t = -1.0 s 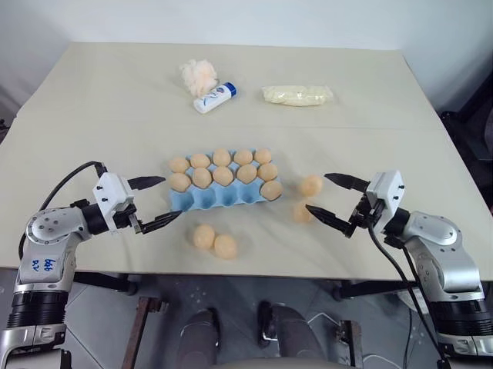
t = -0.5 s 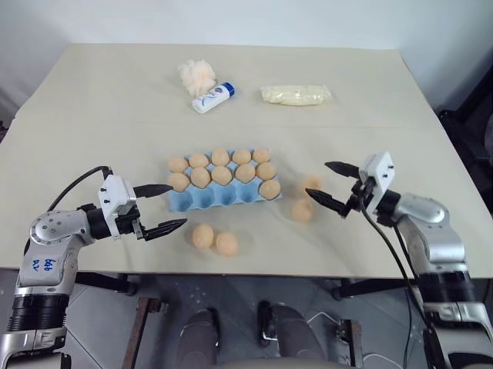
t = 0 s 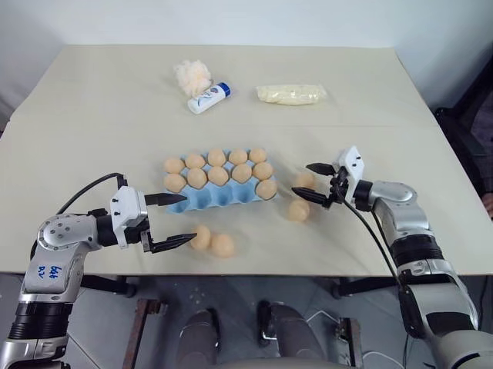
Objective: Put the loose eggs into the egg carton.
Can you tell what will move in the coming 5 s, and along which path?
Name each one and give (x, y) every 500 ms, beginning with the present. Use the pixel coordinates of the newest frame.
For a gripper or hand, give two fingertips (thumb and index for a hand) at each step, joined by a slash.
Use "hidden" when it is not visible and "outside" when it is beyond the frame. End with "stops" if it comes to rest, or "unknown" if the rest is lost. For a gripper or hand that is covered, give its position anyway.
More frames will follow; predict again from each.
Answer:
brown egg: (304, 183) (263, 176) (236, 191) (241, 192) (236, 191) (238, 191) (236, 191) (232, 191) stops
brown egg: (298, 211) (294, 210) (290, 208) (297, 209) (290, 206) (293, 208) (289, 202) (239, 197) (211, 195) stops
left gripper: (187, 198)/(197, 234) (173, 192)/(188, 225) (164, 188)/(182, 219) (176, 186)/(191, 218) (186, 191)/(198, 224) (183, 191)/(195, 224) (171, 194)/(186, 226) (166, 197)/(184, 227) (162, 199)/(180, 229) (162, 202)/(177, 234) (182, 207)/(189, 242)
right gripper: (306, 166)/(291, 188) (262, 162)/(252, 183) (230, 178)/(223, 201) (295, 163)/(280, 194) (344, 200)/(324, 228) (292, 190)/(280, 218) (277, 191)/(271, 212) (229, 180)/(223, 209) (225, 174)/(217, 208) (287, 184)/(279, 220) (294, 196)/(287, 232)
human hand: (484, 204)/(491, 217) outside outside outside outside (472, 197)/(478, 210) (482, 208)/(490, 216) (472, 198)/(477, 207) (470, 196)/(475, 206) (477, 202)/(484, 211) (469, 199)/(475, 208)

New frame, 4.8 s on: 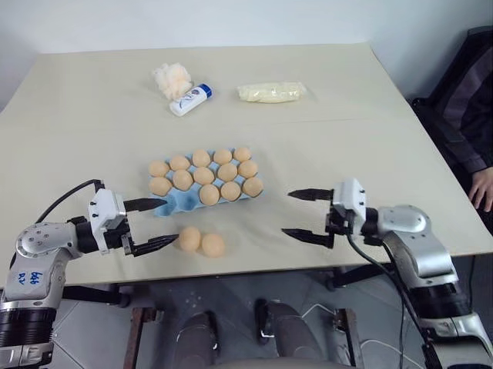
brown egg: (213, 245) (215, 245) (217, 244) (220, 243) (221, 223) (185, 193) (173, 188) (186, 198) stops
brown egg: (189, 239) (192, 238) (194, 238) (198, 238) (204, 237) (210, 236) (210, 237) (207, 239) (208, 239) (206, 240) (193, 230)
left gripper: (168, 202)/(180, 235) (204, 215)/(204, 253) (225, 222)/(218, 260) (230, 229)/(224, 256) (230, 212)/(228, 234) (189, 180)/(196, 200) (172, 169)/(185, 192) (178, 170)/(193, 201) (151, 206)/(157, 244) (182, 215)/(183, 254) (183, 206)/(187, 241)
right gripper: (287, 194)/(281, 230) (303, 200)/(297, 235) (311, 203)/(302, 237) (312, 202)/(301, 236) (311, 199)/(300, 233) (307, 196)/(297, 231) (303, 194)/(293, 229) (300, 192)/(290, 227) (300, 196)/(292, 234) stops

